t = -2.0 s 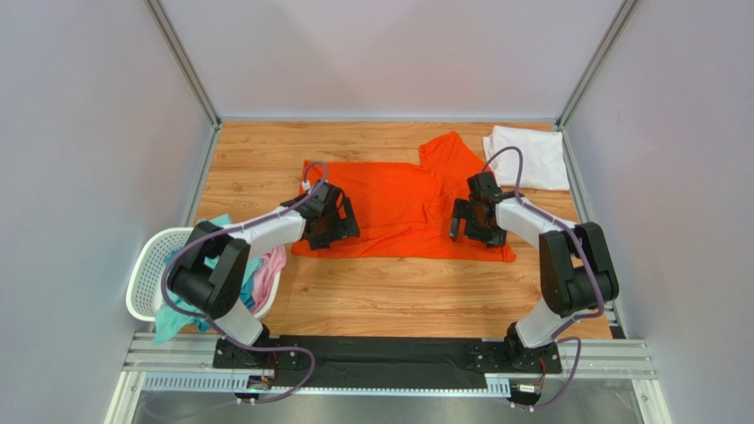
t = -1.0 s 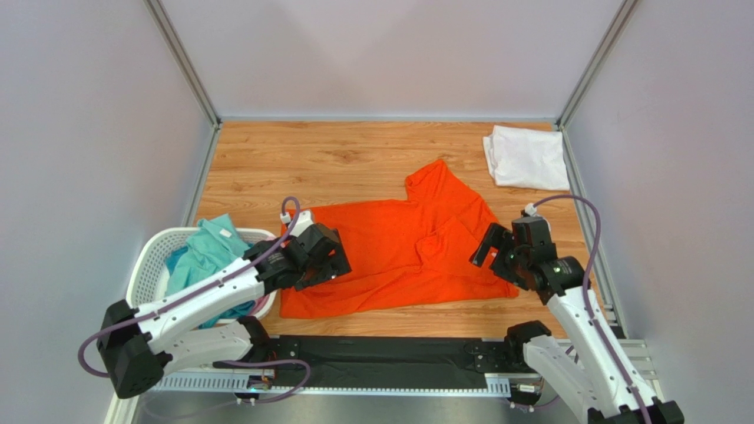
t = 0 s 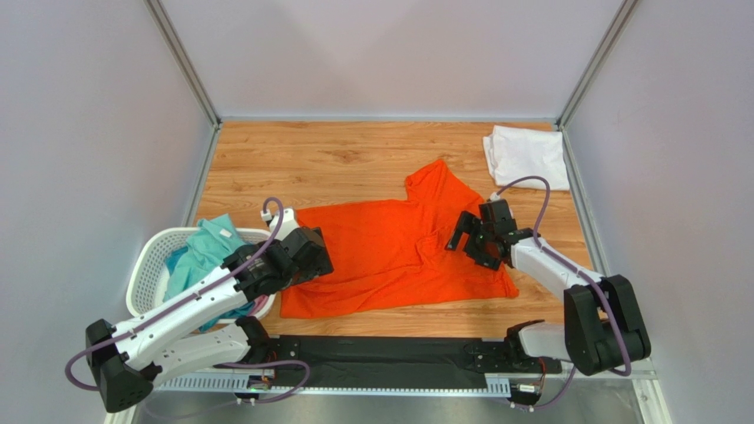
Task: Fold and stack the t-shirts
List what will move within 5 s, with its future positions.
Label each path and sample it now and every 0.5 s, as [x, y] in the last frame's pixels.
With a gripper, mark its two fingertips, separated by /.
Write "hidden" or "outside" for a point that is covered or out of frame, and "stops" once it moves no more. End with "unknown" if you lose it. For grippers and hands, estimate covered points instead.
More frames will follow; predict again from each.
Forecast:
robot's left gripper: [294, 272]/[328, 262] [287, 271]/[320, 257] [290, 231]/[322, 216] [297, 208]/[317, 199] [297, 207]/[310, 202] [307, 206]/[307, 206] [310, 211]/[310, 211] stops
robot's right gripper: [448, 247]/[476, 261] [461, 256]/[486, 277] [477, 226]/[506, 244] [479, 235]/[510, 250] [478, 241]/[510, 255] [478, 244]/[510, 257] [468, 224]/[500, 236] [448, 153]/[477, 160] [452, 167]/[474, 170] [459, 174]/[470, 176] [466, 180]/[466, 180]

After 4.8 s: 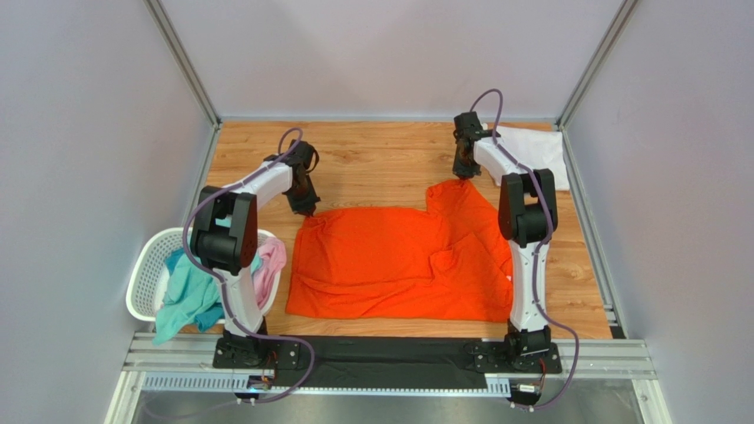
orange t-shirt: [409, 259] [408, 264] [408, 270] [408, 276] [408, 278] [408, 279] [408, 279] [407, 278] [399, 267] [382, 249] [378, 240]
robot's left gripper: [311, 214]/[311, 214] [308, 222]/[308, 222] [307, 232]/[307, 232] [302, 242]/[302, 242] [300, 252]/[300, 252] [284, 253]/[308, 242] [305, 241]/[334, 231] [321, 267]/[350, 259] [320, 277]/[347, 268] [326, 301]/[351, 289] [354, 315]/[381, 305]
robot's right gripper: [466, 177]/[466, 177] [470, 192]/[470, 192] [488, 219]/[488, 219] [501, 241]/[501, 241] [510, 264]/[510, 264] [500, 275]/[521, 286] [478, 257]/[510, 273] [458, 266]/[487, 282] [448, 234]/[476, 249] [402, 170]/[426, 182] [377, 155]/[399, 166]

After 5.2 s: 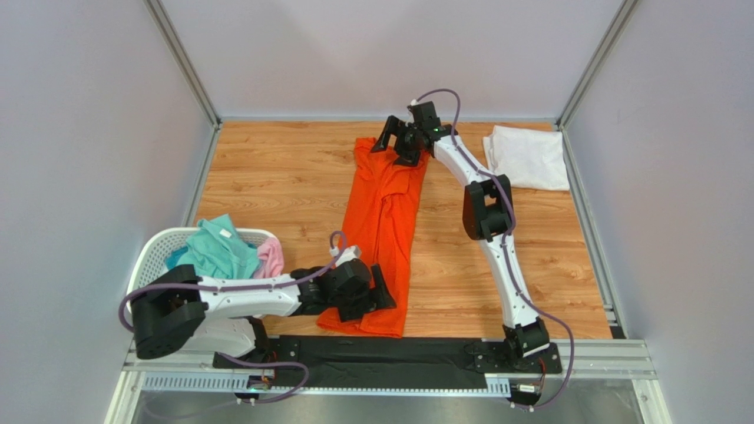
orange t-shirt: [381, 239] [384, 234] [385, 233] [385, 233] [385, 233] [385, 233] [385, 233] [385, 236] [384, 240] [384, 238] [386, 223]
robot's left gripper: [367, 314]/[395, 305] [392, 310]/[424, 304] [337, 300]/[372, 295] [303, 317]/[336, 314] [315, 320]/[341, 318] [322, 319]/[341, 317] [329, 317]/[341, 315] [344, 317]/[344, 317] [343, 329]/[343, 329] [342, 317]/[342, 317] [351, 281]/[351, 281]
robot's right gripper: [376, 151]/[397, 163] [379, 151]/[401, 161] [410, 124]/[442, 132] [437, 262]/[468, 272] [410, 311]/[441, 313] [393, 321]/[425, 320] [396, 325]/[423, 326] [404, 328]/[409, 328] [410, 337]/[411, 337] [418, 326]/[418, 326] [418, 284]/[419, 284]

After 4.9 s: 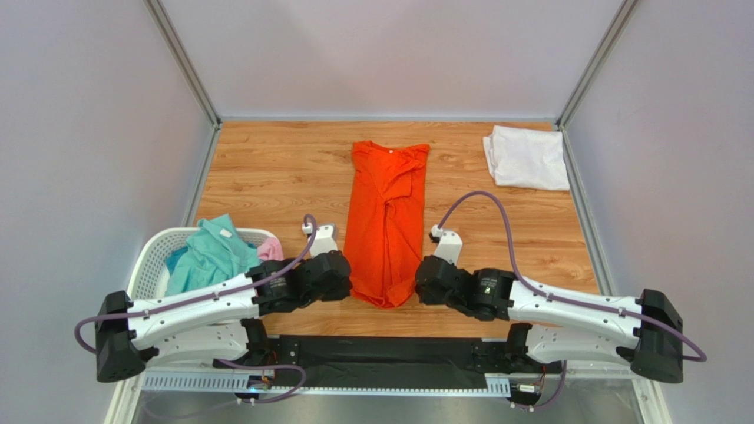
orange t-shirt: [386, 225] [386, 211] [386, 205] stops
robot's left gripper: [350, 284]/[350, 284] [351, 243]/[351, 243] [355, 216]/[355, 216] [356, 202]/[356, 202] [361, 202]/[361, 202] [340, 197]/[370, 190] [304, 261]/[334, 251] [301, 275]/[329, 264] [303, 274]/[332, 264] [333, 258]/[351, 252] [346, 256]/[351, 254]
robot's right gripper: [418, 288]/[418, 288] [417, 249]/[417, 249] [420, 221]/[420, 221] [419, 209]/[419, 209] [418, 206]/[418, 207] [401, 194]/[429, 200] [369, 223]/[398, 221] [353, 205]/[381, 203] [368, 168]/[398, 168] [428, 240]/[458, 245] [424, 248]/[451, 253]

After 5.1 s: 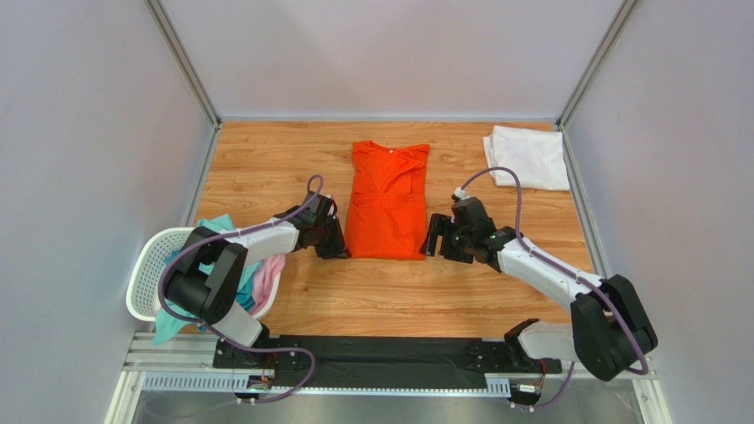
orange t-shirt: [386, 201] [386, 201] [383, 225] [376, 251] [369, 268] [371, 262] [369, 261] [373, 259] [373, 256] stops
robot's left gripper: [347, 256]/[350, 255] [351, 256]/[351, 256] [338, 271]/[338, 271] [311, 282]/[311, 282] [301, 276]/[301, 276] [305, 264]/[305, 264] [317, 242]/[317, 242] [336, 215]/[336, 215] [339, 212]/[339, 212] [323, 212]/[352, 205] [301, 238]/[332, 229]
robot's right gripper: [420, 251]/[445, 255] [415, 257]/[426, 259] [408, 272]/[408, 272] [400, 320]/[400, 320] [395, 318]/[395, 318] [401, 297]/[401, 297] [411, 272]/[411, 272] [424, 248]/[424, 248] [421, 236]/[421, 236] [416, 225]/[440, 236] [427, 248]/[455, 256]

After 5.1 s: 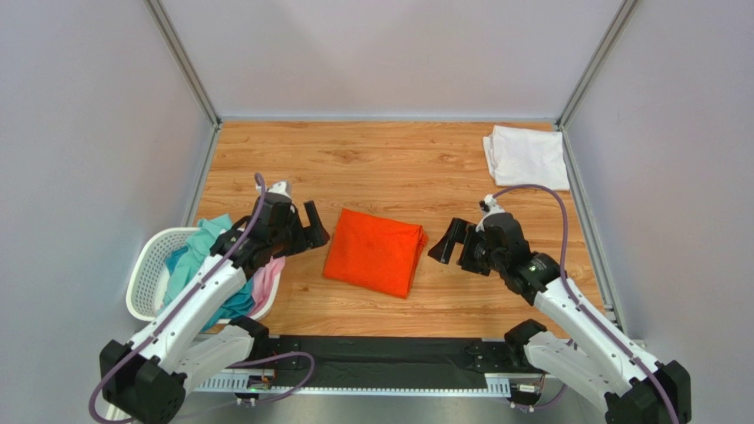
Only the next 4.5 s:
orange t-shirt: [373, 252] [373, 252] [373, 252] [374, 250] [384, 234] [435, 187] [468, 165] [489, 152] [499, 142] [507, 141]
robot's left gripper: [297, 245]/[328, 236] [291, 260]/[322, 251] [290, 256]/[321, 245] [285, 253]/[314, 240] [275, 262]/[303, 248] [270, 265]/[298, 249] [267, 266]/[296, 250] stops
robot's right gripper: [429, 253]/[457, 261] [417, 264]/[447, 271] [401, 256]/[429, 262] [401, 256]/[412, 258] [412, 232]/[412, 232] [457, 168]/[458, 168] [502, 139]/[502, 139] [511, 133]/[512, 133] [521, 123]/[521, 123] [531, 122]/[531, 122]

